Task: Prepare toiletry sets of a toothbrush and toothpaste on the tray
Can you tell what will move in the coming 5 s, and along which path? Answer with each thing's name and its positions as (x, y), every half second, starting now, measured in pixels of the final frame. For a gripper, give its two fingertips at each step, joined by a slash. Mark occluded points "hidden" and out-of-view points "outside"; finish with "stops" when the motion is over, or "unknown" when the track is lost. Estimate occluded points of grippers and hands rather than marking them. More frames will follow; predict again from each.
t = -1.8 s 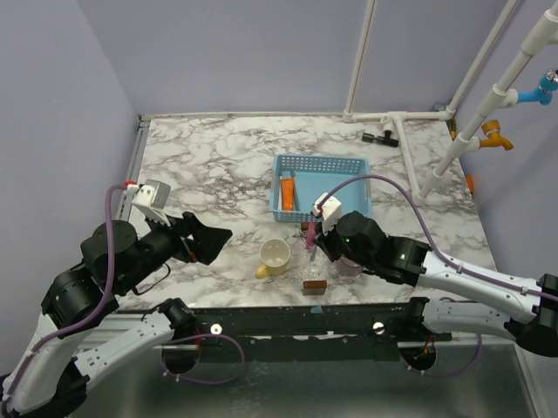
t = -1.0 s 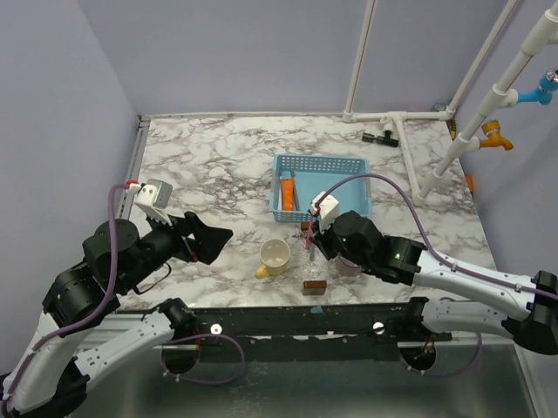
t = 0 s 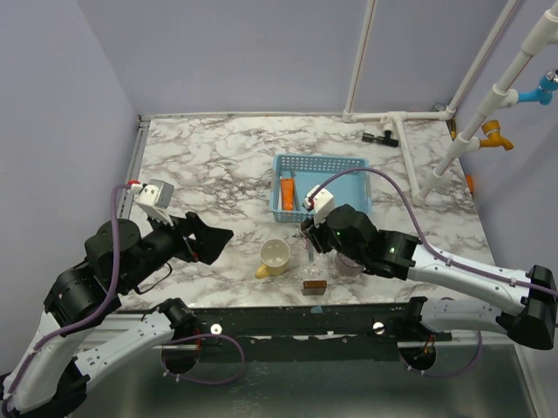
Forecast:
grey toothbrush: (296, 192) (296, 192) (296, 192) (296, 192) (296, 192) (296, 192) (298, 191) (306, 178) (310, 160) (276, 188) (249, 214)
robot's left gripper: (202, 222)/(231, 231) (201, 221)/(231, 230) (200, 217)/(232, 229) (199, 209)/(232, 225) (211, 224)/(241, 242) (203, 230)/(233, 247) (205, 234)/(234, 250) (207, 236)/(235, 249) (219, 237)/(243, 253) (243, 238)/(257, 260) (253, 237)/(262, 259)
robot's right gripper: (305, 231)/(312, 223) (296, 193)/(313, 182) (301, 177)/(320, 172) (300, 193)/(311, 191) (295, 202)/(305, 201) (294, 198)/(300, 197) (301, 197)/(301, 197) (308, 177)/(308, 177) (312, 161)/(312, 161) (278, 188)/(278, 188) (241, 228)/(241, 228)

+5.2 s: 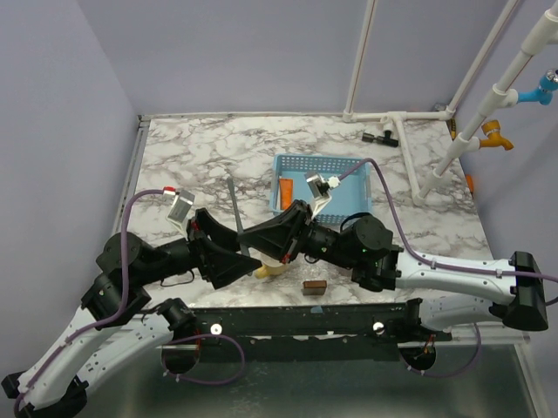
grey toothbrush: (239, 225) (248, 214) (255, 214) (255, 222) (242, 230) (235, 228) (232, 227) (231, 226) (234, 227) (237, 229) (266, 239)
robot's left gripper: (257, 241)/(261, 260) (259, 253)/(259, 261) (261, 257)/(261, 257) (256, 262)/(256, 262) (234, 264)/(235, 264) (223, 261)/(224, 261) (221, 260)/(222, 260) (219, 257)/(220, 257) (219, 257)/(219, 257) (211, 248)/(228, 265) (219, 244)/(239, 269)
robot's right gripper: (239, 232)/(239, 232) (246, 222)/(246, 222) (253, 224)/(253, 221) (266, 222)/(274, 211) (266, 197)/(287, 193) (252, 202)/(272, 200) (234, 196)/(248, 195) (234, 200)/(243, 199) (235, 200)/(238, 199) (239, 203)/(239, 203) (272, 210)/(272, 210)

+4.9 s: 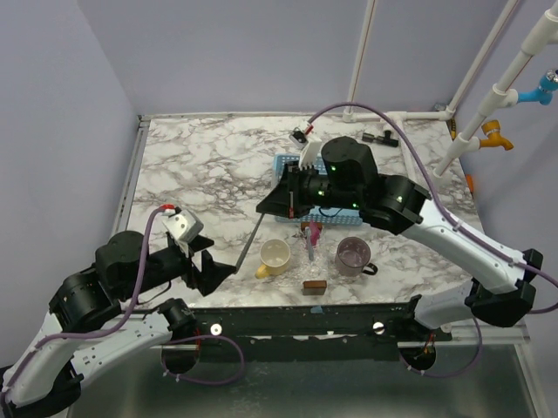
grey toothbrush: (254, 235) (302, 250) (323, 252) (322, 246) (321, 248) (318, 251) (317, 251) (311, 254) stops
robot's left gripper: (216, 243)/(236, 268) (228, 243)/(246, 268) (231, 241)/(251, 266) (232, 242)/(252, 266) (234, 243)/(254, 267) (233, 243)/(253, 268) (234, 244)/(253, 268) (234, 244)/(253, 268) (234, 244)/(253, 268) (232, 243)/(252, 266) (217, 236)/(245, 253)
robot's right gripper: (259, 208)/(260, 208) (303, 227)/(303, 227) (320, 238)/(321, 237) (322, 231)/(322, 231) (321, 234)/(321, 234) (318, 240)/(318, 240) (315, 242)/(316, 242) (314, 242)/(318, 240) (315, 240)/(323, 237) (319, 226)/(340, 219) (333, 212)/(367, 211)

